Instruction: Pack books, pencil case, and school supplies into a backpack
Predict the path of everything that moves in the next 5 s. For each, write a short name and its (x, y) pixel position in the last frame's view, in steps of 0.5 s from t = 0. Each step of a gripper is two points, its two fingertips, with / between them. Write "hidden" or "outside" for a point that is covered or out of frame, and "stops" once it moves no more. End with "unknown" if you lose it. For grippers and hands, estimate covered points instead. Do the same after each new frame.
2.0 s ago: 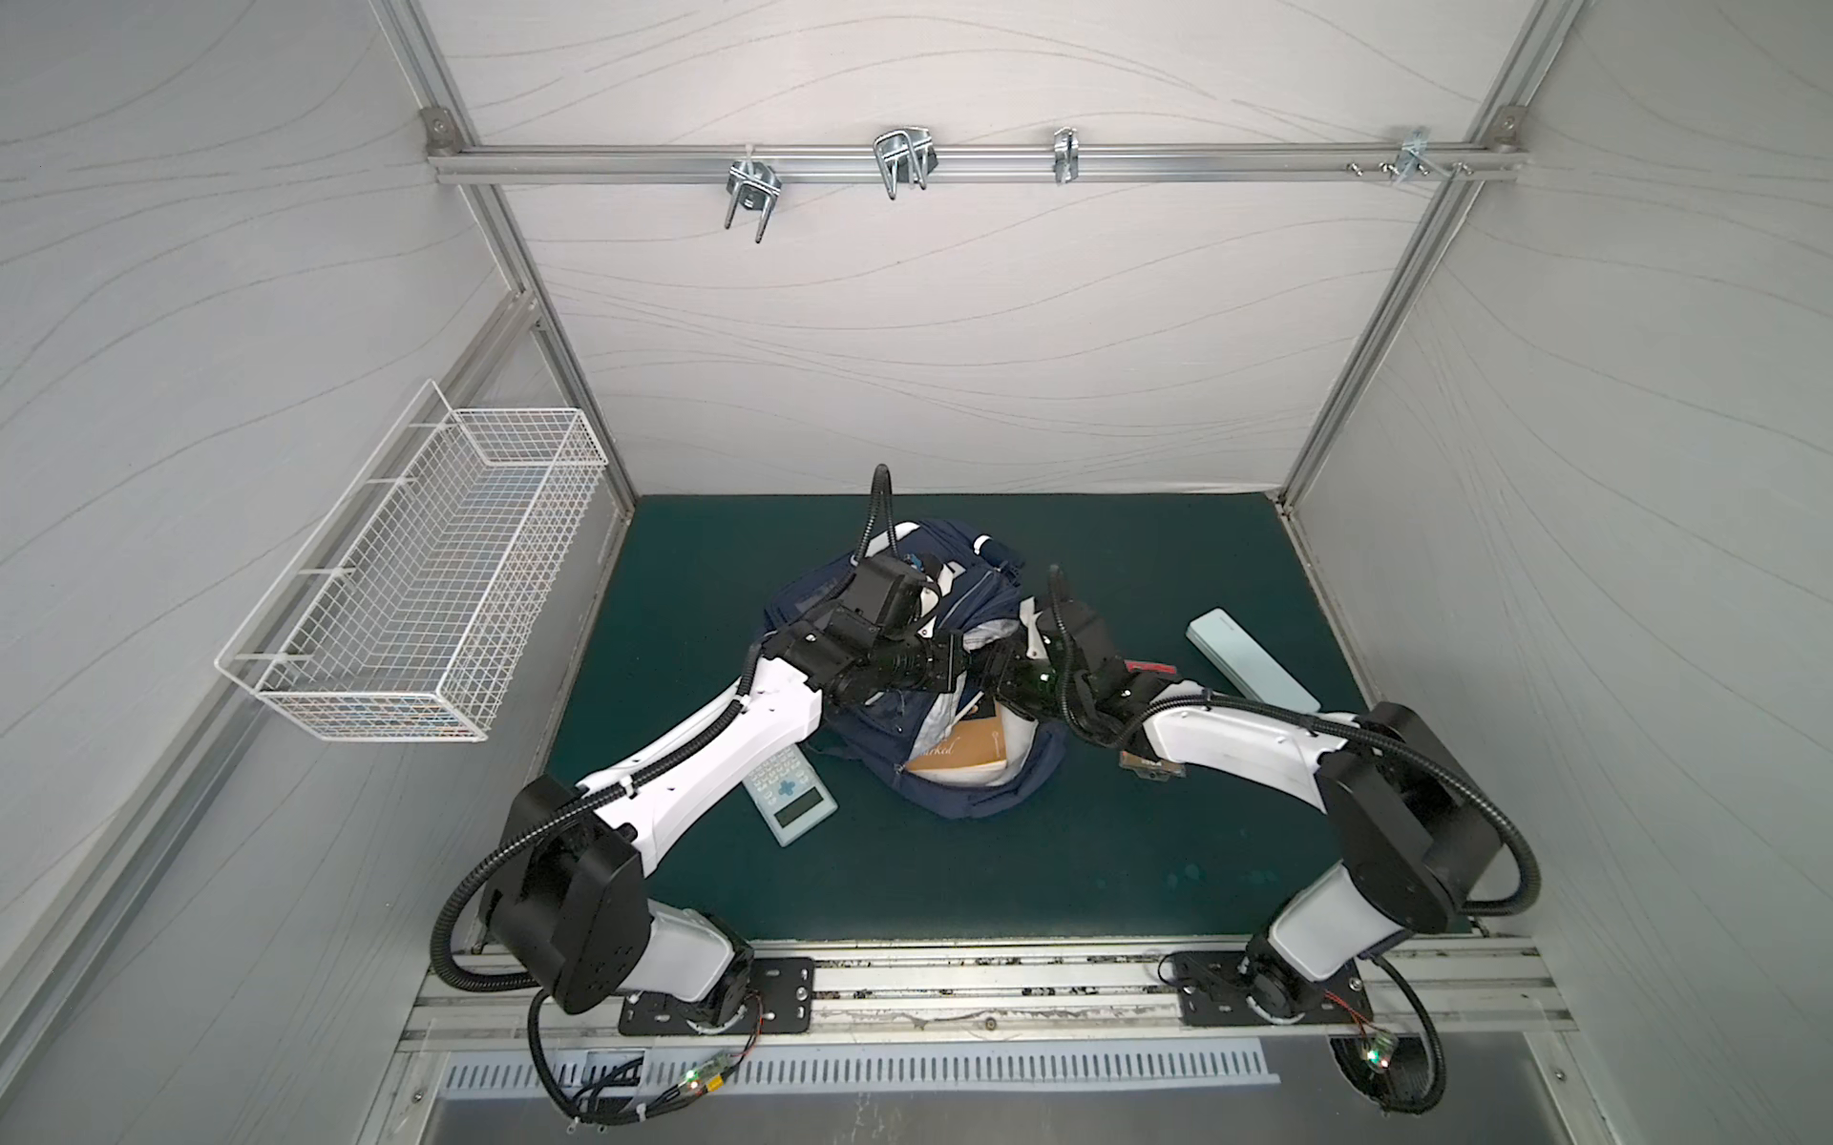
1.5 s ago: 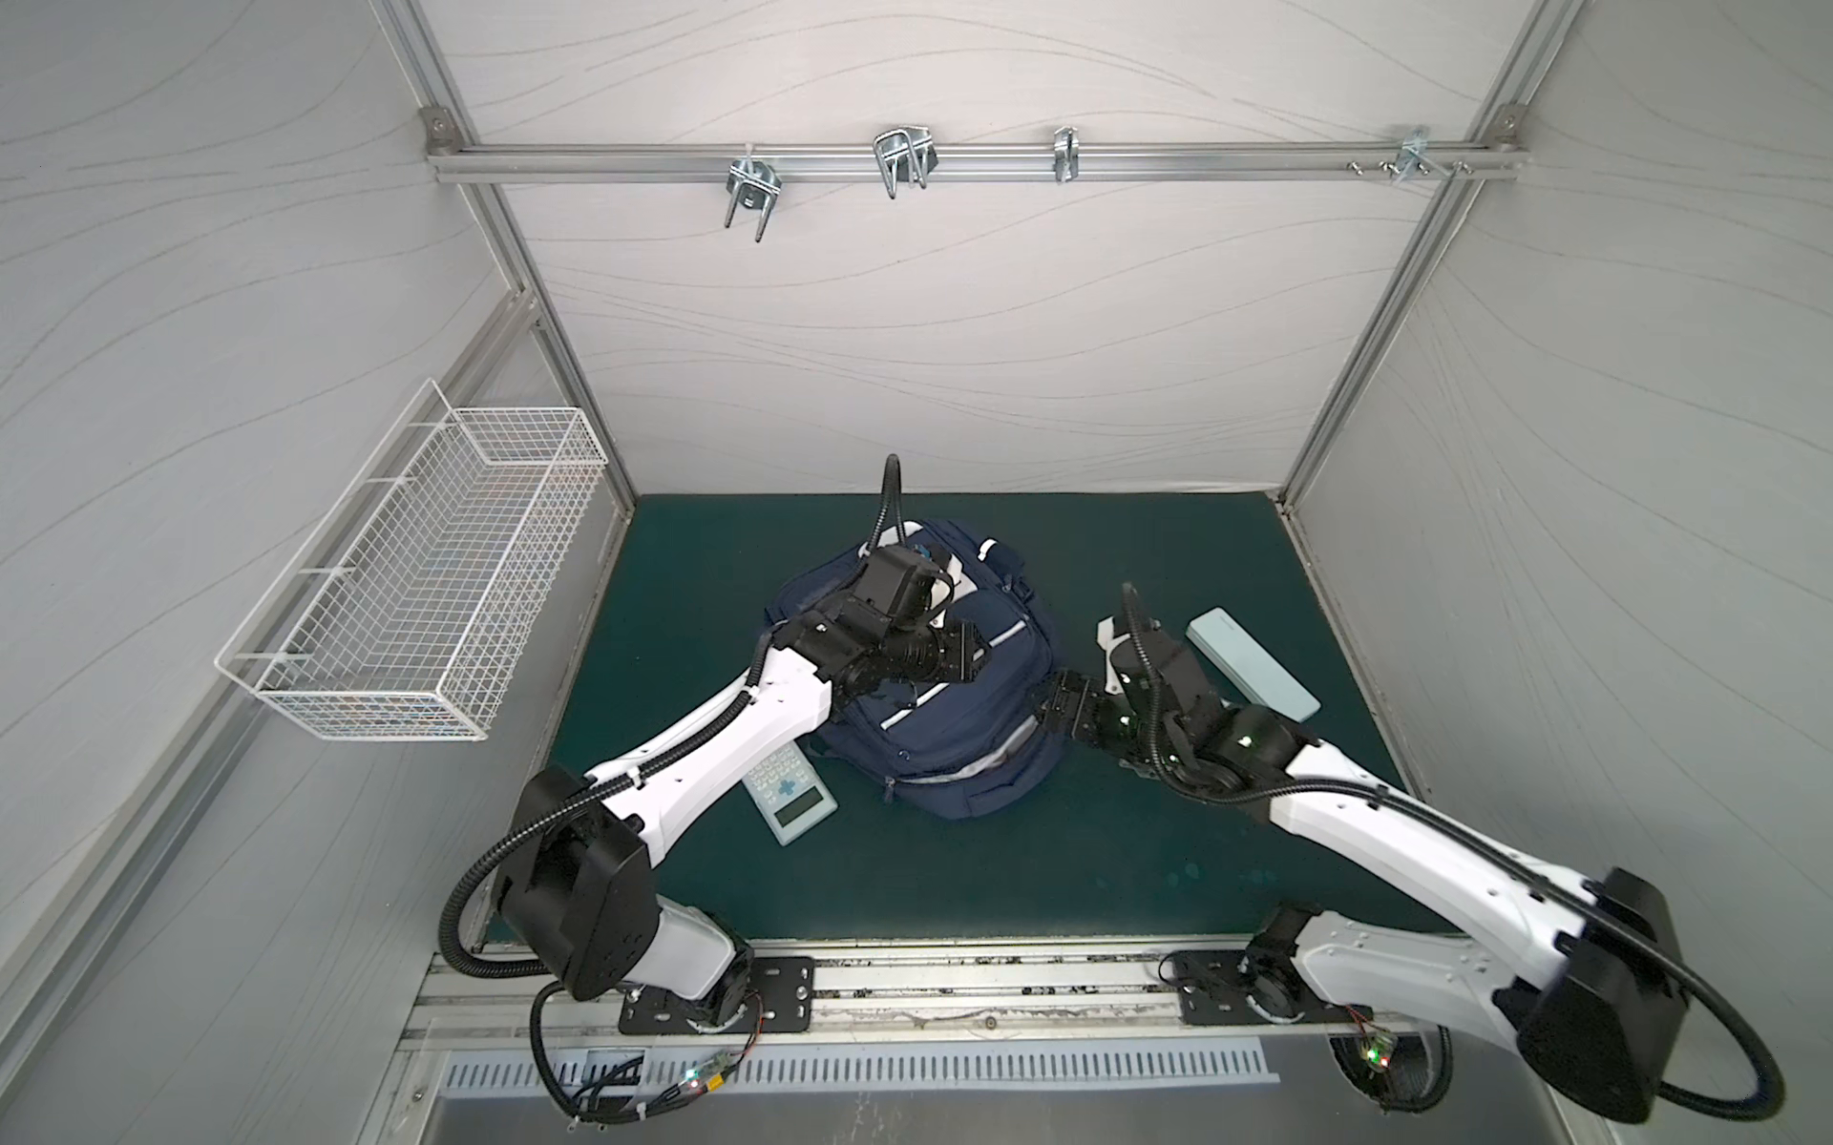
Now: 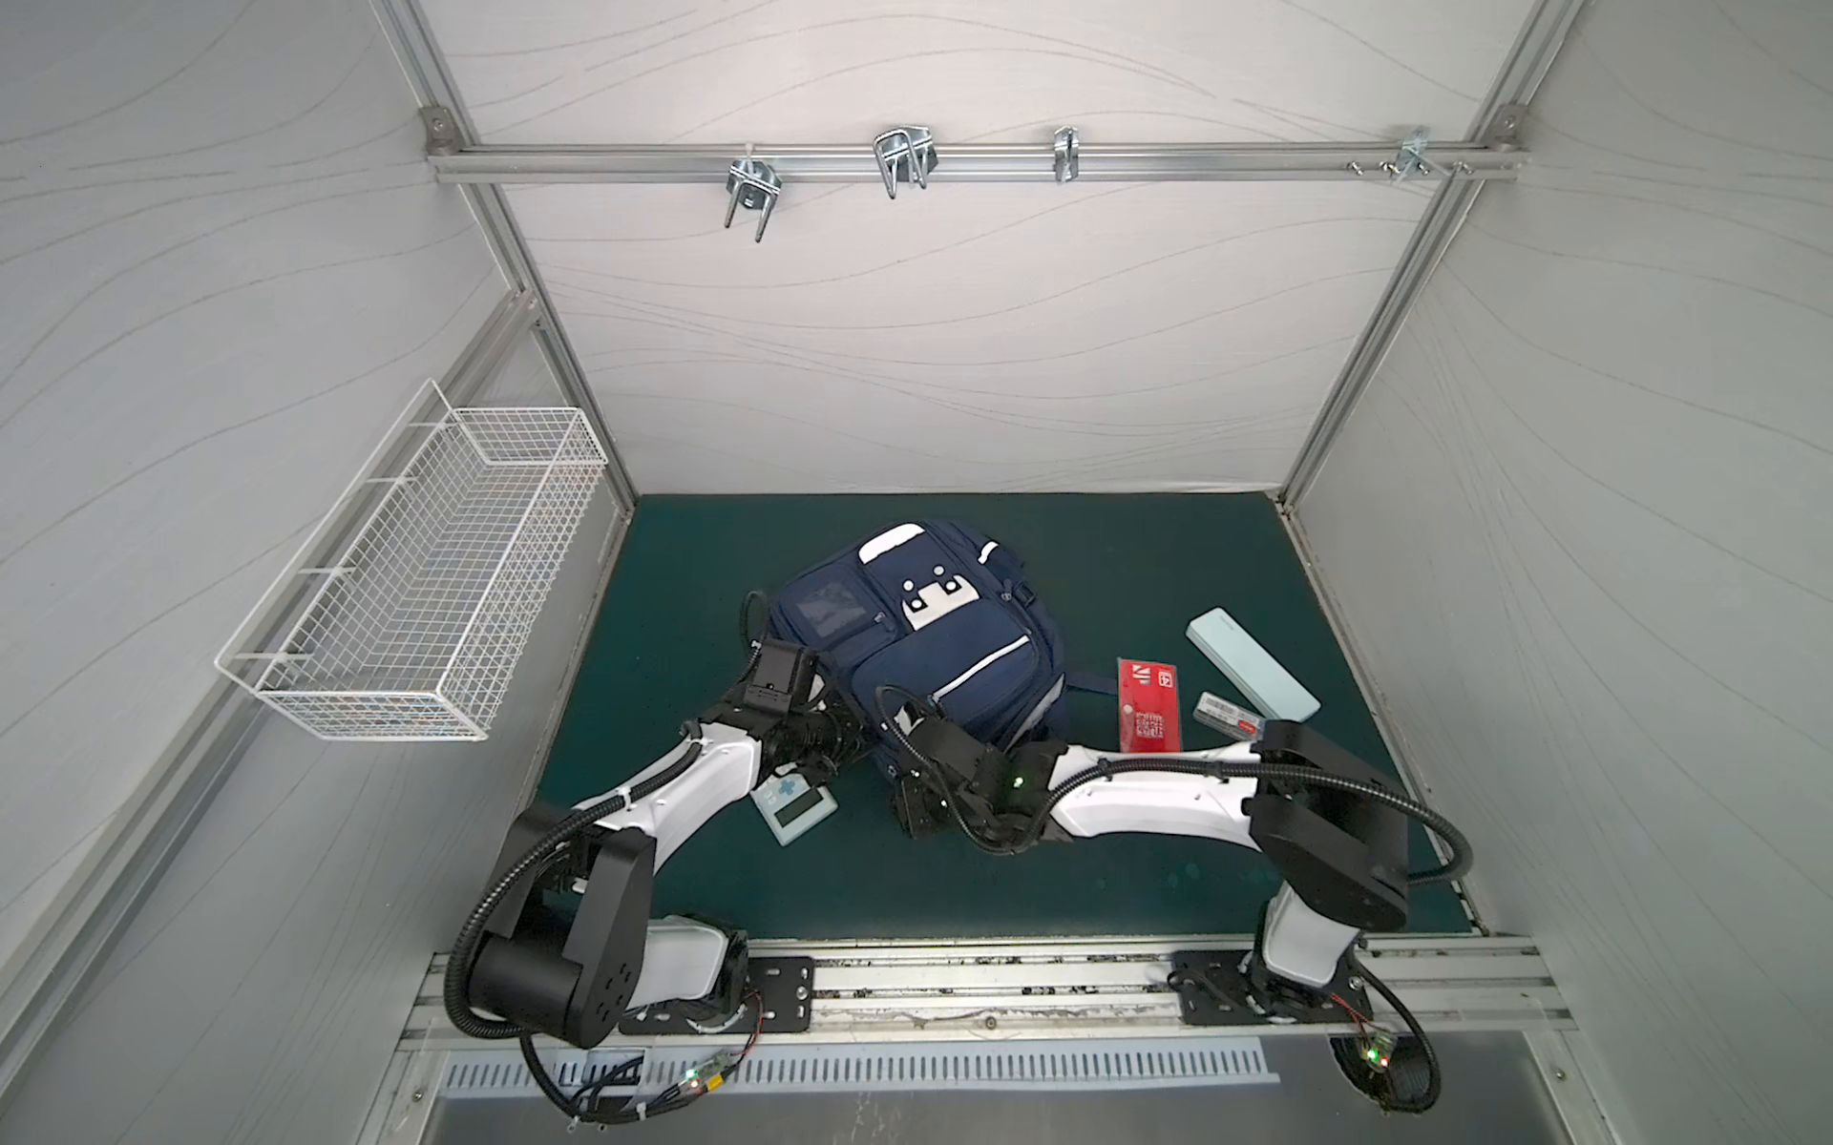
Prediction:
navy blue backpack: (919, 653) (916, 650) (914, 647) (911, 647) (913, 650) (918, 657) (924, 665) (928, 676) (928, 685) (957, 697) (955, 701)
left gripper: (856, 739)/(848, 753) (856, 733)/(848, 747) (856, 730)/(848, 744) (856, 726)/(848, 740) (860, 722)/(851, 737) (869, 717)/(860, 734) (827, 679)/(821, 696) (882, 744)/(871, 761) (896, 761)/(885, 778) (889, 757)/(877, 774) (928, 781)/(916, 798)
right gripper: (899, 807)/(905, 790) (882, 799)/(888, 781) (885, 796)/(891, 779) (886, 792)/(891, 775) (927, 789)/(932, 771) (1018, 788)/(1022, 768) (982, 801)/(985, 783) (977, 801)/(974, 784) (989, 811)/(986, 794) (1055, 811)/(1052, 794) (1036, 807)/(1033, 789)

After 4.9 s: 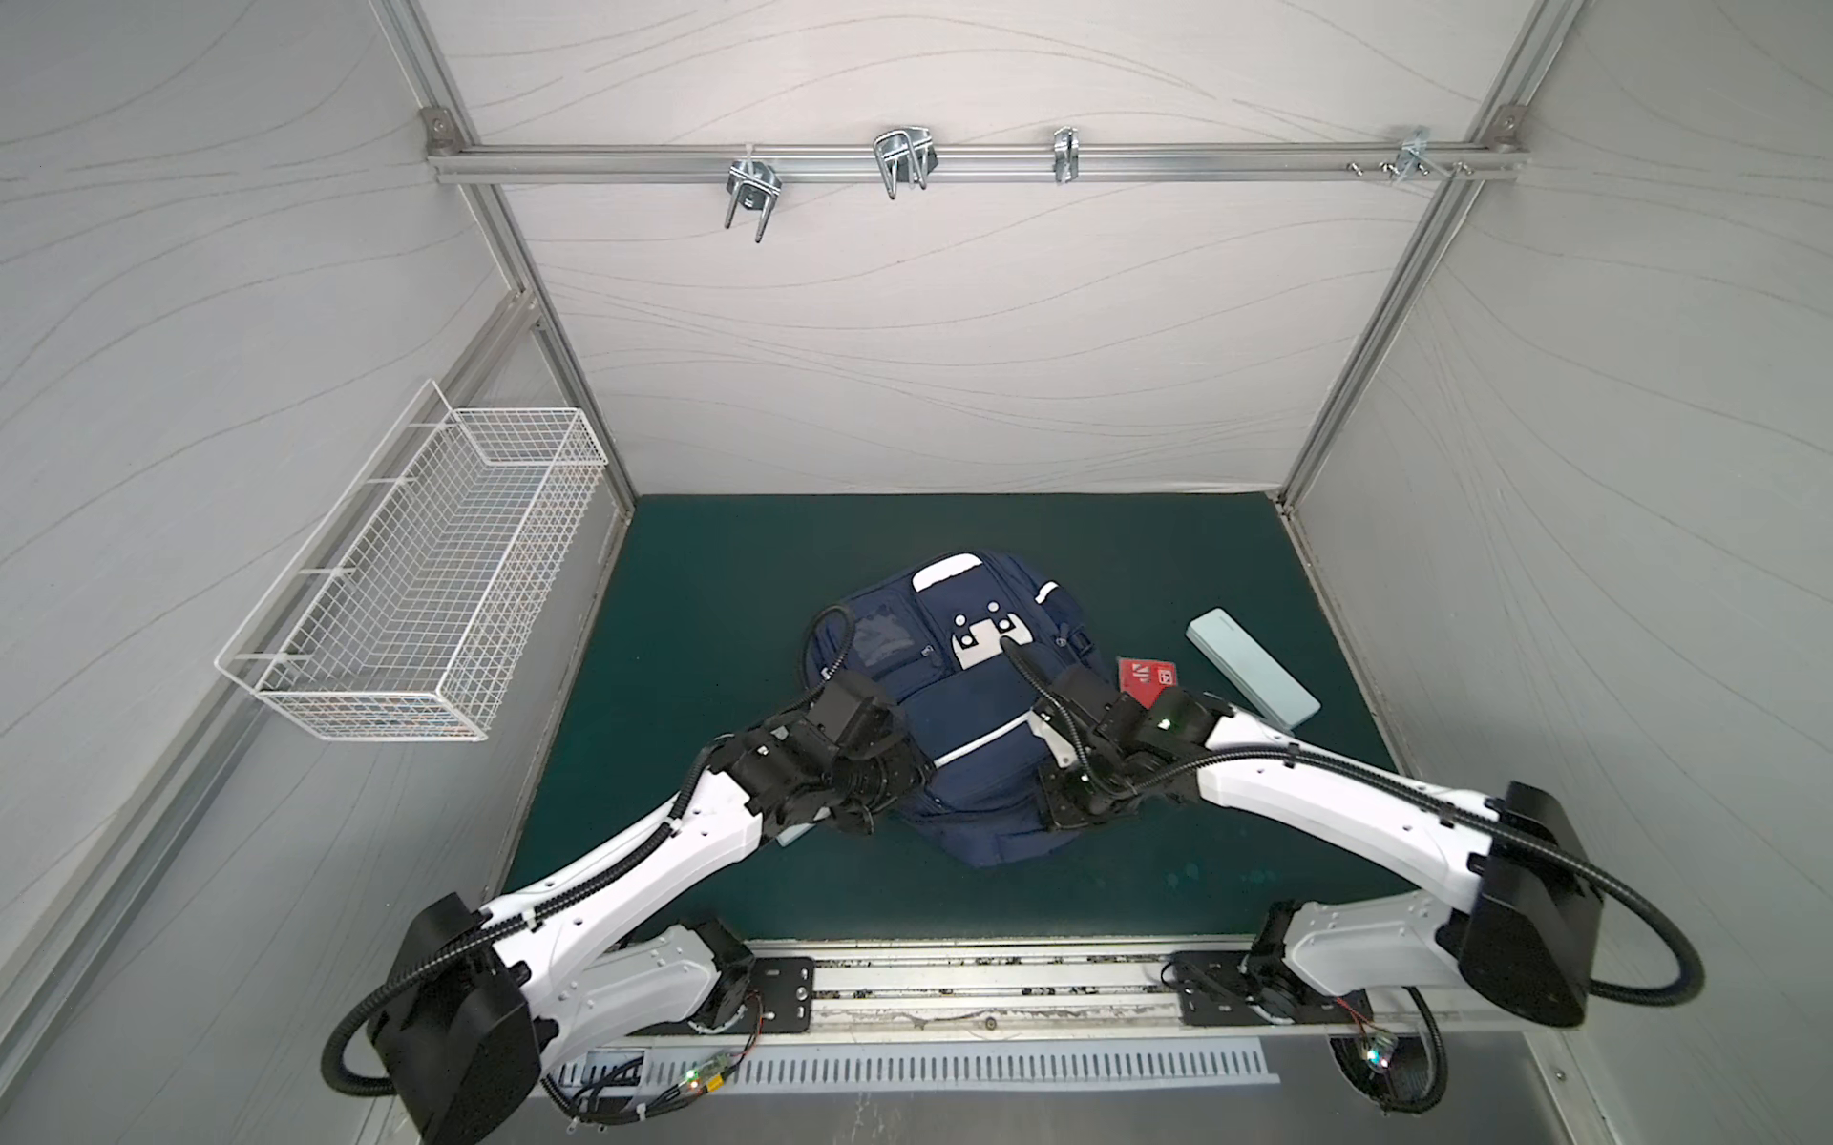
left gripper: (928, 773)/(916, 790) (931, 813)/(916, 830) (859, 772)/(850, 790) (840, 767)/(831, 784) (833, 770)/(825, 787) (867, 759)/(857, 776) (900, 749)/(889, 766) (904, 721)/(894, 739) (888, 683)/(879, 700) stops
right gripper: (1045, 804)/(1042, 787) (1000, 816)/(994, 799) (1038, 787)/(1037, 770) (1058, 769)/(1058, 752) (1074, 753)/(1074, 736) (1056, 747)/(1056, 730) (1038, 741)/(1038, 724) (1043, 720)/(1043, 703) (1064, 690)/(1064, 673) stops

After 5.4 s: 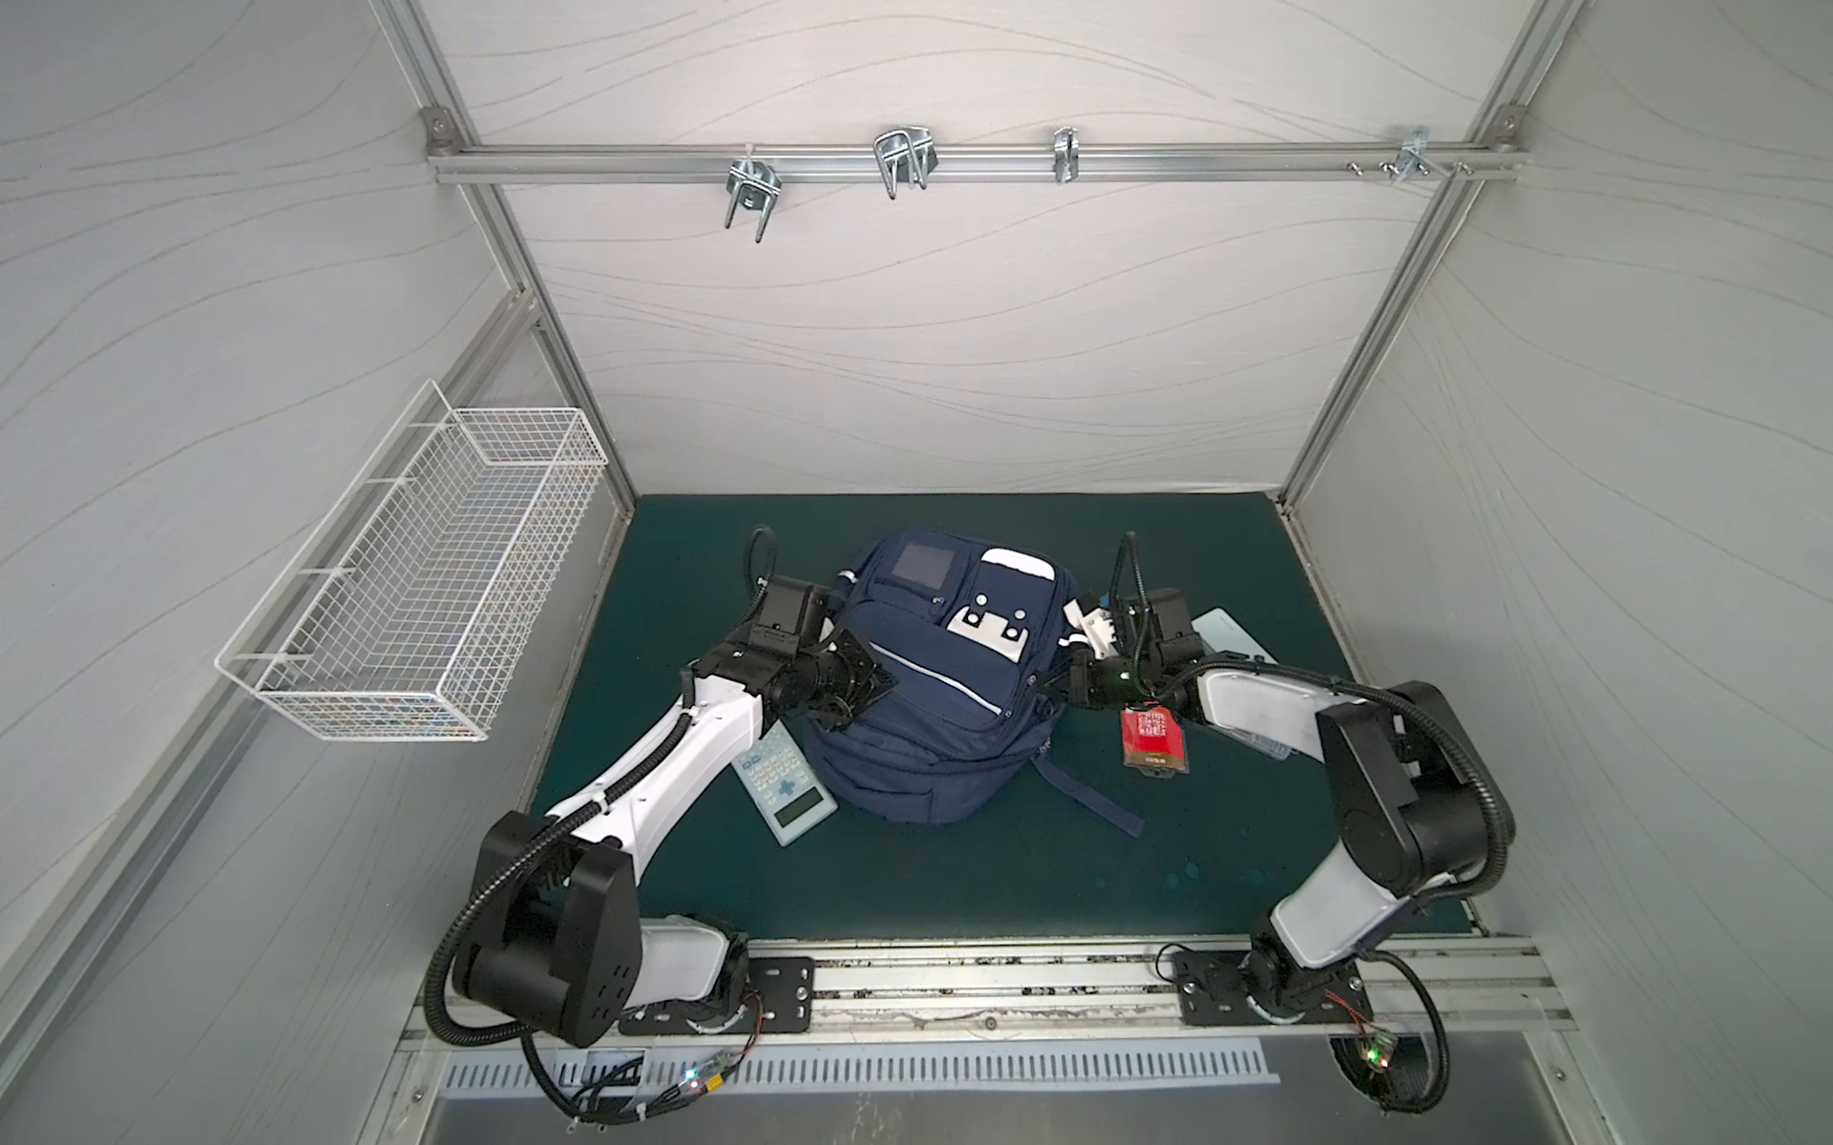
left gripper: (882, 681)/(874, 698) (874, 684)/(866, 702) (867, 685)/(858, 702) (898, 708)/(891, 732) (945, 744)/(940, 775) (961, 743)/(955, 773) (977, 741)/(971, 770) (982, 740)/(977, 767) (982, 741)/(977, 767) (974, 748)/(970, 772) (946, 753)/(943, 776)
right gripper: (1060, 687)/(1060, 670) (1039, 732)/(1041, 714) (1023, 759)/(1026, 742) (1038, 743)/(1039, 726) (1050, 737)/(1051, 720) (1031, 716)/(1034, 699) (1011, 696)/(1017, 678) stops

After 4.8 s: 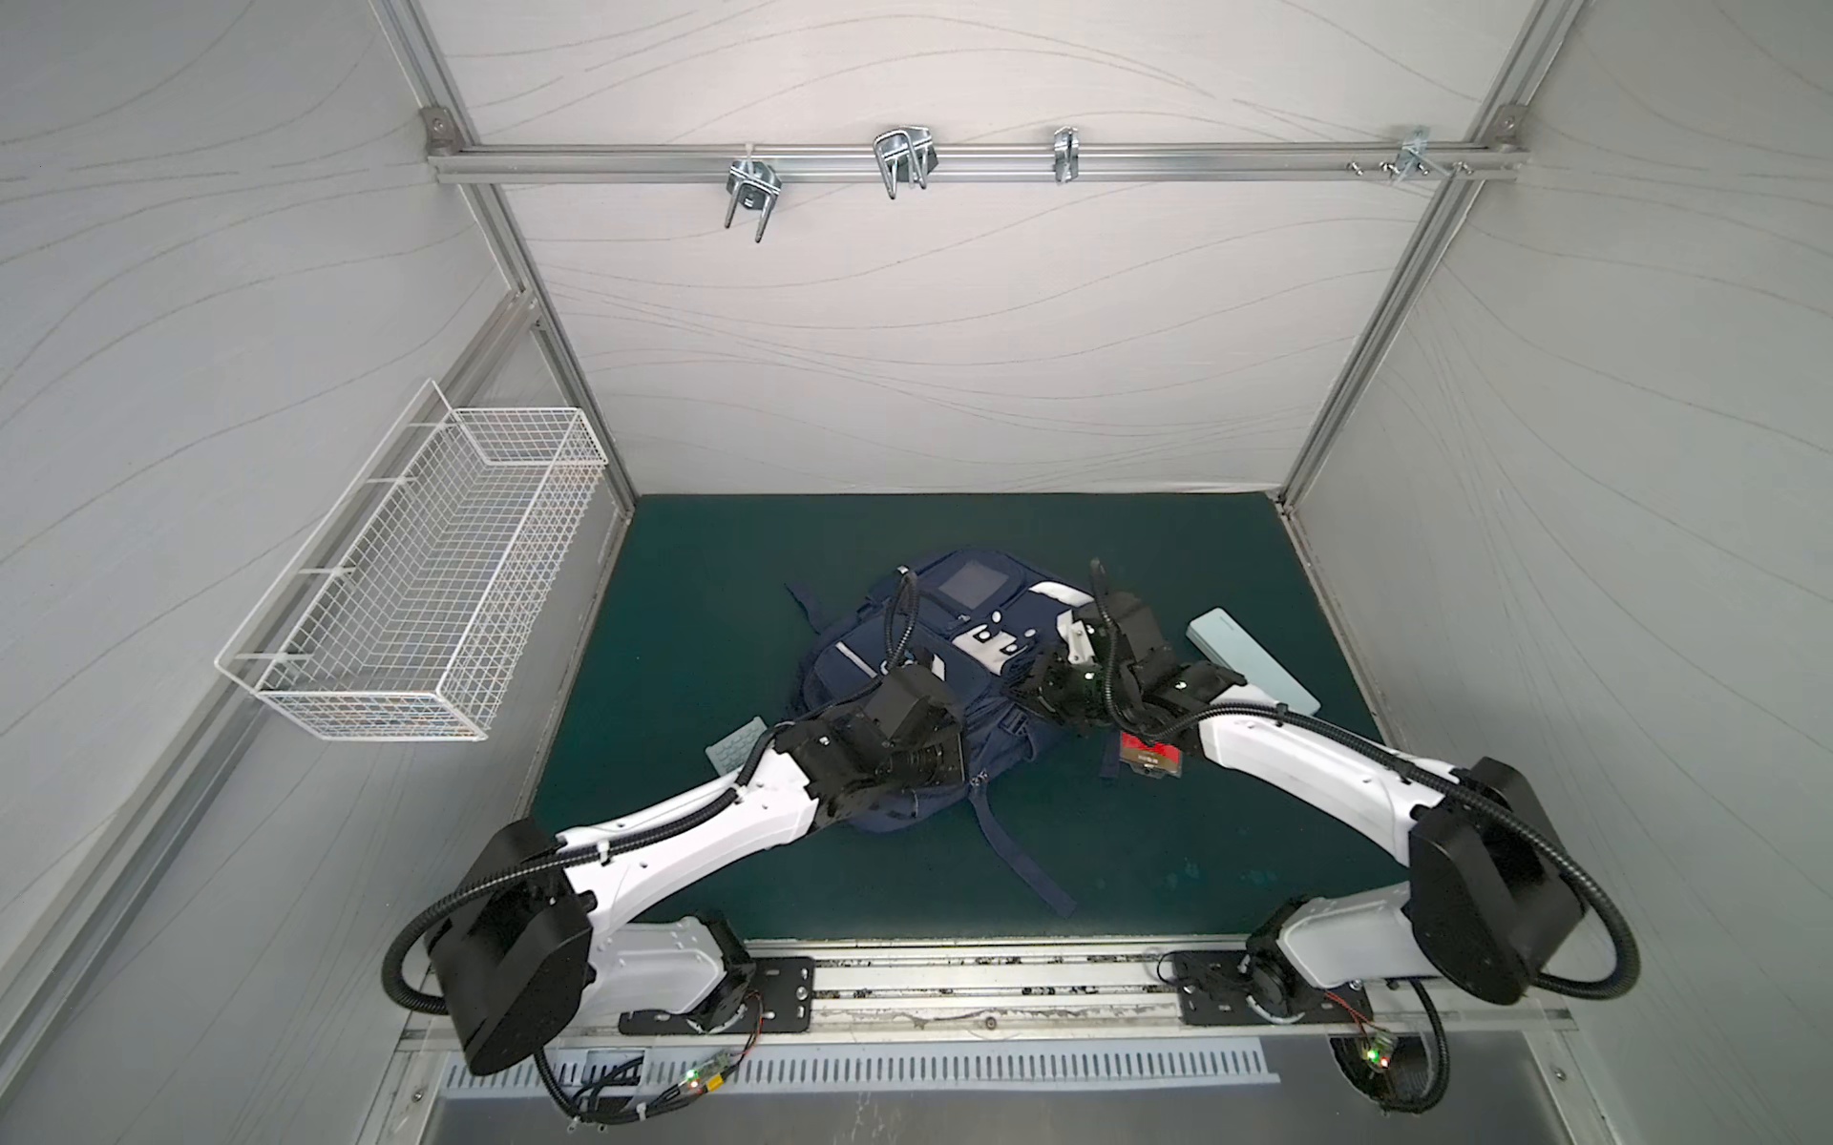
navy blue backpack: (942, 687) (952, 684) (962, 681) (977, 684) (951, 681) (956, 672) (964, 665) (972, 664) (979, 665) (976, 672) (974, 681)
left gripper: (962, 753)/(959, 776) (922, 754)/(919, 776) (882, 756)/(879, 776) (902, 767)/(897, 787) (888, 761)/(882, 781) (862, 716)/(853, 734) (827, 677)/(811, 704) (894, 687)/(878, 721) (973, 692)/(959, 727) (981, 642)/(973, 660) (940, 645)/(932, 665)
right gripper: (1025, 690)/(1031, 673) (1004, 720)/(1008, 703) (982, 750)/(985, 733) (954, 744)/(959, 727) (954, 698)/(959, 681) (1013, 670)/(1017, 655) (1034, 660)/(1037, 645) (1037, 650)/(1040, 635) (1036, 641)/(1039, 626) (1041, 629)/(1044, 612) (1108, 606)/(1115, 579)

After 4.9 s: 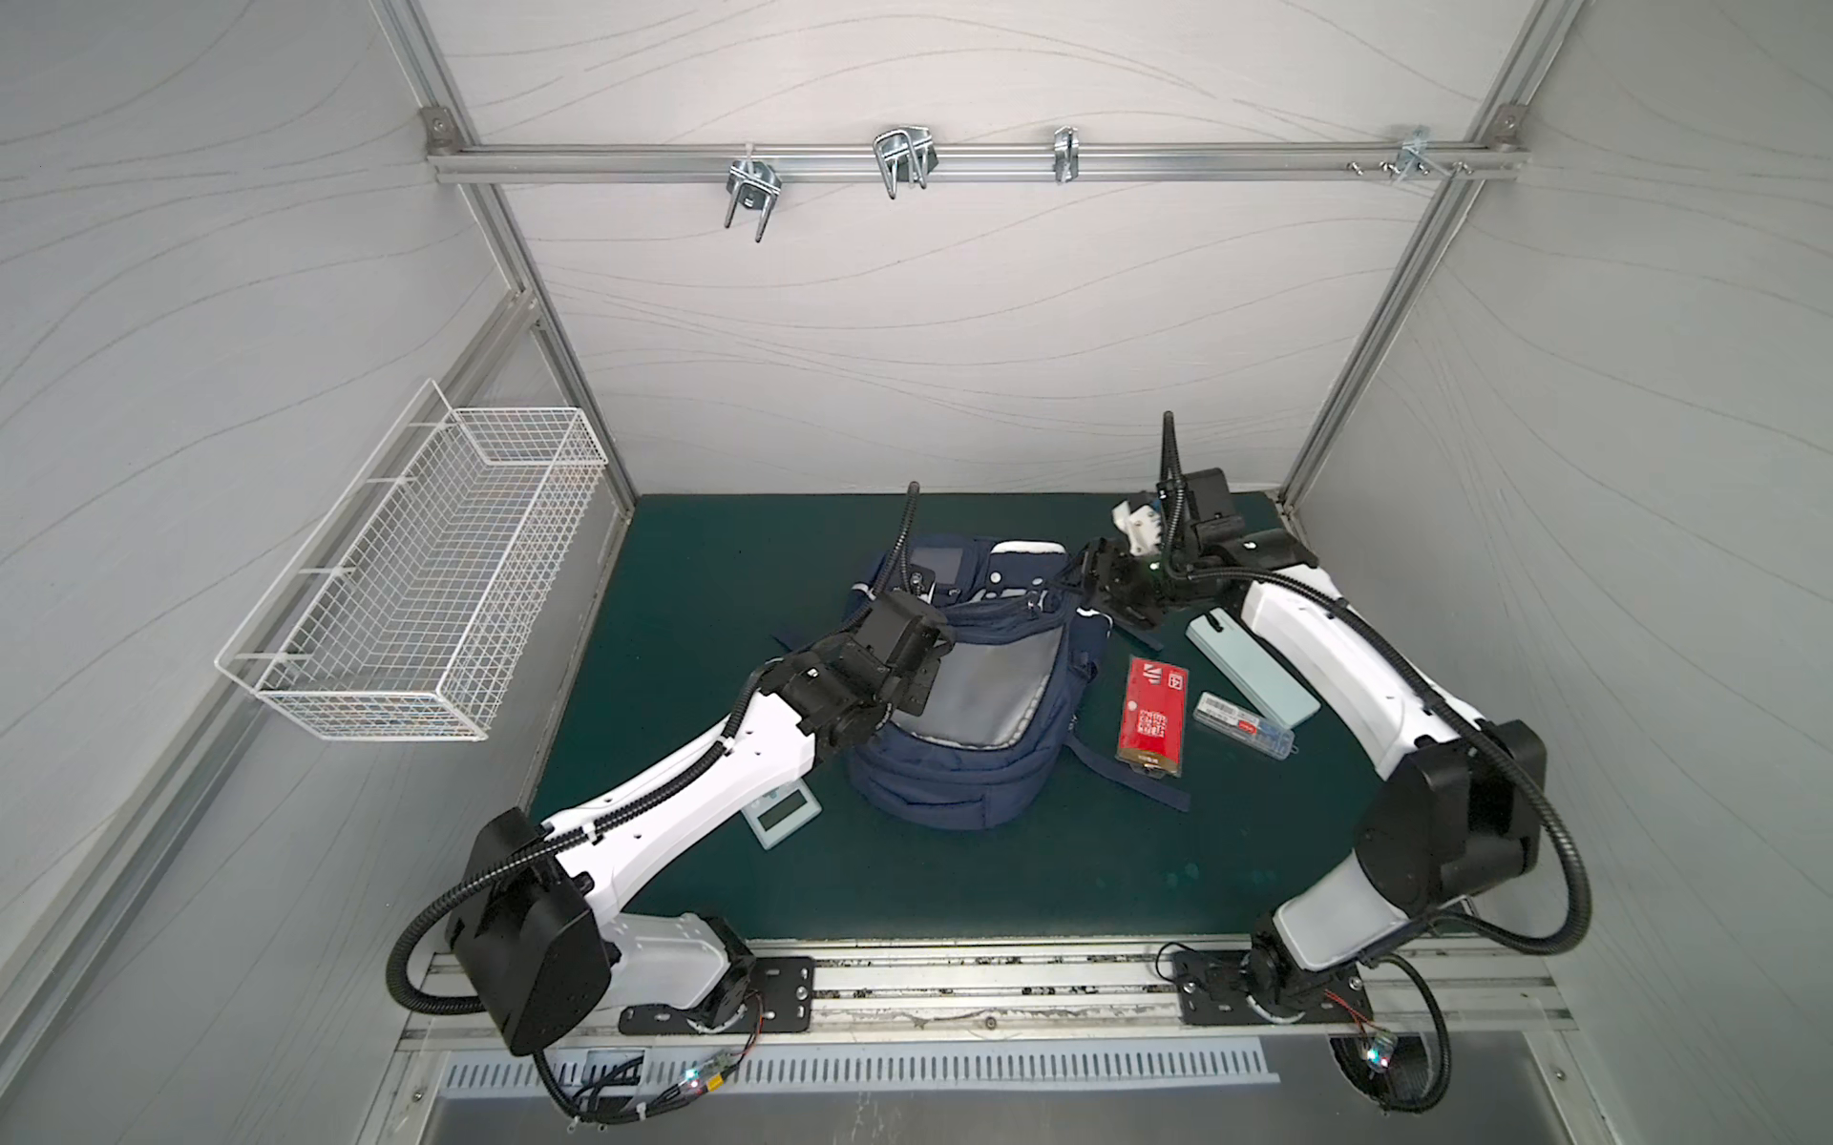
light blue pencil case: (1252, 667) (1252, 667) (1252, 667) (1241, 669) (1210, 668) (1203, 667) (1155, 681) (1095, 699) (1037, 725) (1015, 752) (996, 693)
red packet: (1154, 716) (1154, 716) (1154, 716) (1154, 716) (1122, 713) (1110, 713) stops
small clear stationery case: (1243, 724) (1243, 724) (1243, 724) (1234, 731) (1188, 747) (1175, 752) (1174, 753) (1174, 753) (1174, 753) hidden (1174, 753)
right gripper: (1083, 590)/(1086, 564) (1211, 670)/(1232, 641) (1256, 658)/(1248, 623) (1266, 672)/(1237, 626) (1210, 678)/(1188, 637) (1186, 667)/(1214, 668) (1136, 684)/(1177, 688) (1078, 709)/(1120, 703) (1018, 743)/(1063, 730) (995, 770)/(1040, 753) (976, 713)/(1019, 698)

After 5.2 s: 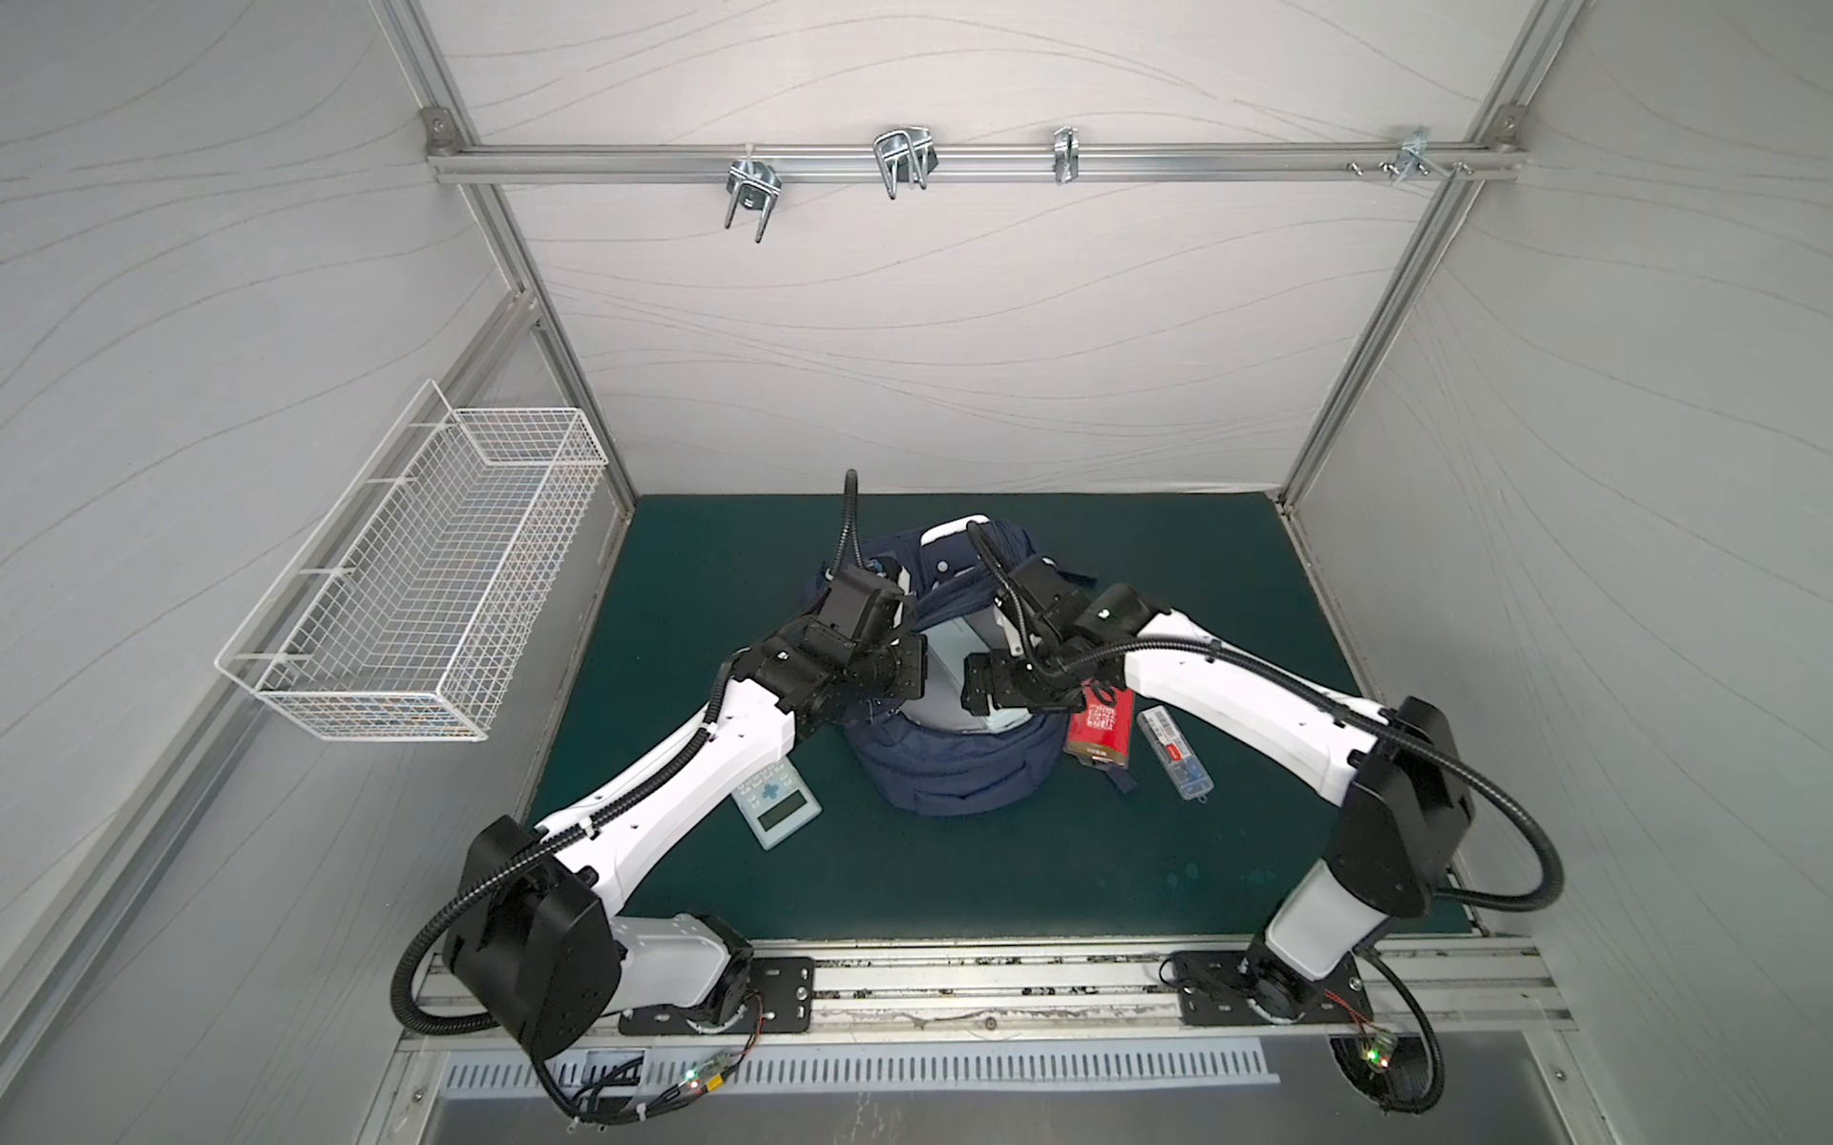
navy blue backpack: (957, 667) (951, 667) (942, 661) (920, 651) (897, 640) (888, 635) (888, 635) (892, 630) (906, 639) (911, 647) (911, 653)
light blue pencil case: (988, 670) (982, 684) (977, 673) (943, 664) (910, 656) (897, 653) (897, 651) (915, 638) (939, 643) (951, 654) (951, 661)
light blue calculator: (762, 784) (762, 784) (762, 784) (762, 784) (762, 784) (778, 796) (811, 816) (934, 814) (1021, 760) (1045, 724) (1014, 707)
left gripper: (925, 647)/(919, 667) (936, 664)/(931, 684) (902, 630)/(899, 650) (866, 617)/(863, 635) (831, 604)/(828, 621) (816, 598)/(813, 615) (817, 599)/(814, 616) (843, 607)/(840, 625) (885, 622)/(882, 642) (901, 639)/(898, 660) (899, 650)/(897, 670)
right gripper: (968, 690)/(1011, 676) (991, 724)/(1014, 690) (914, 827)/(916, 793) (843, 825)/(864, 791) (773, 822)/(812, 788) (766, 834)/(810, 800) (808, 856)/(848, 822) (928, 856)/(971, 830) (1013, 808)/(1059, 783) (1033, 773)/(1079, 752) (1002, 753)/(1048, 733)

